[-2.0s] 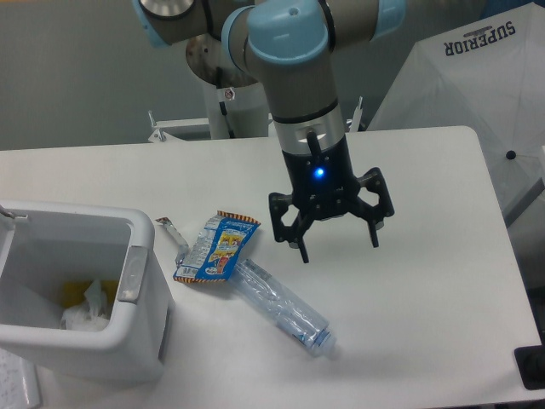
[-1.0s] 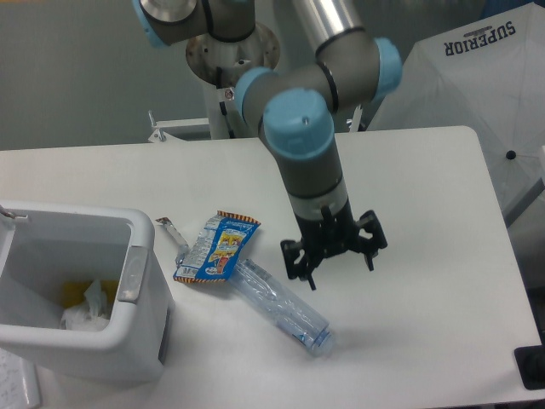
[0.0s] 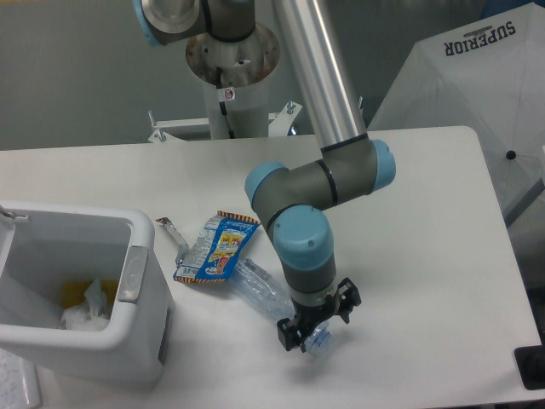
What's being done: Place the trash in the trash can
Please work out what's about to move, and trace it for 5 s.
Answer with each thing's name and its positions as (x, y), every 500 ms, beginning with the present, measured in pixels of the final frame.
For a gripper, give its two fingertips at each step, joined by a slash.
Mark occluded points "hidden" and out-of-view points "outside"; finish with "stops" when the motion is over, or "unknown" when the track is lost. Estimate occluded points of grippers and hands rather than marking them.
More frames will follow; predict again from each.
clear plastic bottle: (282, 307) (282, 307) (282, 306) (285, 307) (304, 312) (244, 300) (142, 278) (67, 278) (57, 279) (60, 275) (60, 275)
gripper: (345, 321)/(305, 348) (334, 327)/(296, 354) (329, 328)/(299, 349) (327, 332)/(305, 348) (367, 348)/(338, 366) (355, 315)/(313, 332) (186, 281)/(130, 290) (95, 311)/(38, 315) (102, 303)/(8, 309) (218, 291)/(140, 312) (308, 213)/(252, 235)

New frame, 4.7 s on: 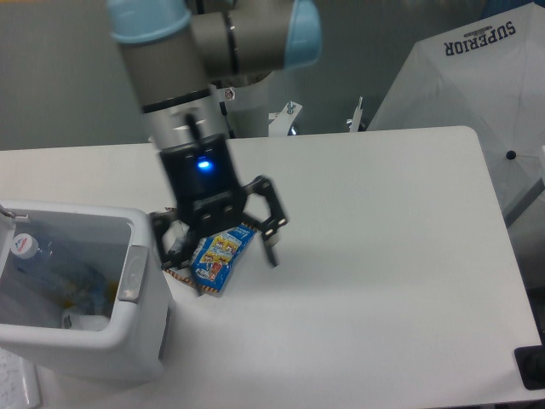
blue snack wrapper: (209, 251) (209, 251) (209, 251) (209, 251) (209, 251) (209, 251) (209, 251) (230, 249) (248, 268) (251, 233) (222, 215)
gripper: (274, 268)/(207, 296) (304, 209)/(250, 224) (238, 210)/(194, 207) (195, 229)/(156, 218) (196, 234)/(157, 224) (193, 238)/(167, 230) (185, 238)/(183, 237) (222, 234)/(220, 234) (271, 216)/(270, 216) (276, 177)/(274, 177) (222, 131)/(220, 131)

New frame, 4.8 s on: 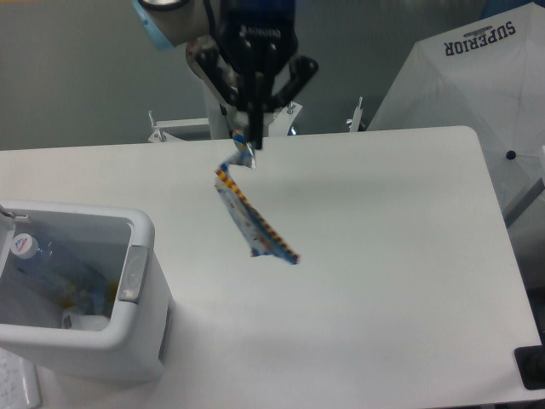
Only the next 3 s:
blue snack wrapper: (253, 214) (183, 217) (114, 221) (44, 224) (42, 261) (49, 279) (77, 277)
gripper: (254, 153)/(252, 152) (181, 122)/(178, 122) (89, 138)/(86, 137) (15, 173)/(11, 172) (13, 226)/(9, 225) (73, 248)/outside (103, 245)/(24, 221)

